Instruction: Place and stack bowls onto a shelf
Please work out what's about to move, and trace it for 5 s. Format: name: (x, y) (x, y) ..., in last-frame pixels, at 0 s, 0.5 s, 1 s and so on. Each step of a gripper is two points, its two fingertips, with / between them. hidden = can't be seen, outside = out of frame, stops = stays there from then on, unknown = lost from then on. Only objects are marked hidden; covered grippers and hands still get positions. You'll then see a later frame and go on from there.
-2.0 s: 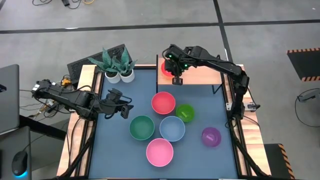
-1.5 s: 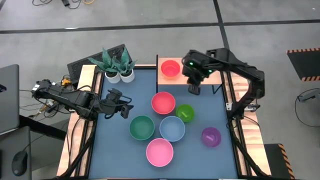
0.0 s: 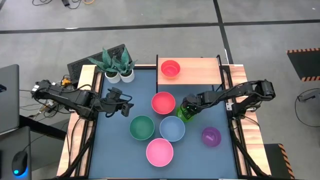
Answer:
small translucent green bowl: (185, 113) (186, 114) (184, 99) (181, 88) (177, 77) (173, 67) stops
robot's right gripper: (189, 112)/(193, 109) (194, 110)/(194, 110) (193, 98)/(193, 97) (180, 62)/(181, 62) (177, 60)/(177, 60) (179, 61)/(179, 61) (178, 61)/(179, 61) (175, 60)/(179, 57) (189, 78)/(192, 74) (208, 112)/(211, 107) (216, 130)/(219, 126)

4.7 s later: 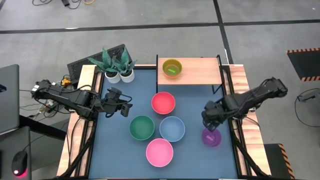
small purple bowl: (211, 137) (208, 135) (205, 132) (202, 130) (193, 99) (182, 71) (173, 58) (173, 62) (175, 62) (175, 62) (174, 64)
robot's right gripper: (214, 122)/(217, 118) (215, 130)/(219, 127) (216, 130)/(217, 129) (208, 125)/(208, 125) (198, 97)/(198, 97) (190, 64)/(190, 64) (178, 57)/(179, 56) (181, 59)/(181, 59) stops

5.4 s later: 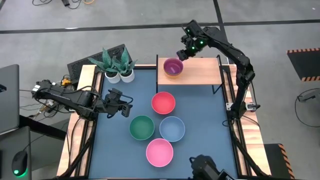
blue bowl: (172, 129) (172, 129) (172, 129) (172, 129) (172, 129) (177, 130) (186, 126) (192, 93) (196, 72) (199, 64) (201, 66)
robot's right gripper: (179, 59)/(182, 57) (180, 67)/(183, 65) (188, 101)/(190, 97) (187, 118)/(190, 115) (180, 125)/(183, 121) (183, 127)/(183, 127) (192, 118)/(192, 117) (197, 90)/(197, 90) (202, 62)/(202, 62) (205, 66)/(205, 66) (210, 66)/(210, 66)

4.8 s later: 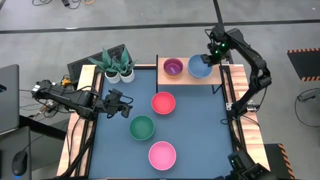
robot's right gripper: (208, 67)/(208, 67) (212, 65)/(212, 65) (210, 64)/(213, 64) (208, 61)/(213, 61) (209, 44)/(214, 44) (202, 65)/(206, 62) (180, 93)/(184, 89) (175, 103)/(179, 100) (174, 108)/(179, 106) (173, 103)/(177, 102) (171, 106)/(175, 105)

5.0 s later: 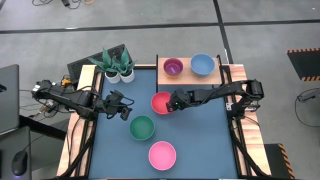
large red bowl: (163, 103) (166, 109) (172, 106) (193, 76) (207, 54) (206, 56) (205, 58) stops
robot's right gripper: (171, 106)/(175, 105) (173, 107)/(173, 107) (178, 106)/(179, 106) (203, 67)/(204, 67) (217, 54)/(217, 54) (215, 59)/(215, 59) (214, 61)/(214, 61) (213, 60)/(214, 60) (214, 60)/(216, 60) (211, 55)/(216, 55) (215, 48)/(215, 48)

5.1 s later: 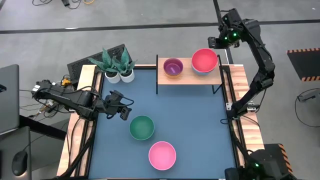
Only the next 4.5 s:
robot's left gripper: (127, 106)/(132, 110) (127, 106)/(132, 110) (127, 106)/(132, 109) (127, 106)/(132, 109) (127, 106)/(132, 109) (127, 106)/(132, 109) (127, 107)/(131, 110) (126, 106)/(131, 109) (117, 105)/(122, 109) (114, 106)/(119, 110)
robot's right gripper: (214, 48)/(214, 48) (211, 51)/(212, 51) (213, 51)/(214, 51) (215, 54)/(215, 54) (215, 54)/(216, 54) (211, 58)/(211, 58) (182, 83)/(182, 82) (153, 101)/(153, 98) (148, 117)/(148, 112) (145, 121)/(146, 115)

